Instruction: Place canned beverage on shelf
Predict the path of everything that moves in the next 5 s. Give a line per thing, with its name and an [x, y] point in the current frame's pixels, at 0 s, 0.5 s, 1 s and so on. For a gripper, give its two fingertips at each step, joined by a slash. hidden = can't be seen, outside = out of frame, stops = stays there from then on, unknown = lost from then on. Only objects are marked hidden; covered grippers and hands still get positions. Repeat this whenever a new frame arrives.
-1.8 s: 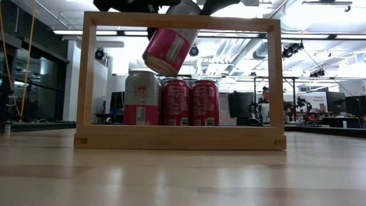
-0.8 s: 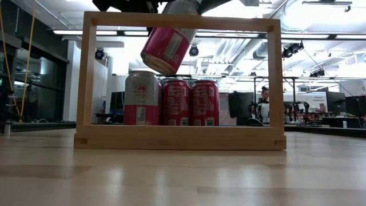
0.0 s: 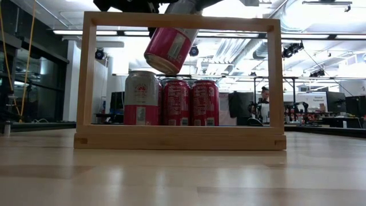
pink and silver beverage can: [174, 33] [176, 31] [177, 28] [185, 33] [193, 58] [188, 87] [183, 97] [180, 103] stops
robot's left gripper: [187, 29]/[181, 6] [187, 29]/[180, 5] [191, 23]/outside [191, 25]/outside [161, 24]/outside outside outside outside outside outside outside
robot's right gripper: [195, 10]/[164, 4] [204, 20]/[172, 15] [199, 21]/[168, 14] [195, 21]/[171, 15] [209, 37]/[185, 31] [204, 81]/[178, 73] [198, 89]/[170, 81] [195, 93]/[163, 82] [196, 88]/[164, 76] [216, 65]/[186, 57] [250, 31]/[237, 34]

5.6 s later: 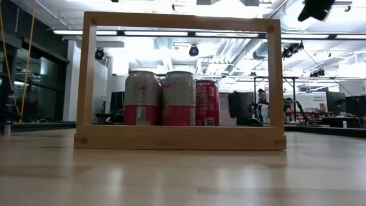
robot's left gripper: outside outside outside [102, 23]/[102, 23] [101, 59]/[101, 59] [100, 63]/[100, 63] stops
robot's right gripper: [297, 21]/[297, 21] [276, 4]/[276, 4] [274, 5]/[274, 5] [282, 11]/[282, 11] [307, 14]/[307, 14] [300, 38]/[300, 38] [295, 48]/[295, 48] stops

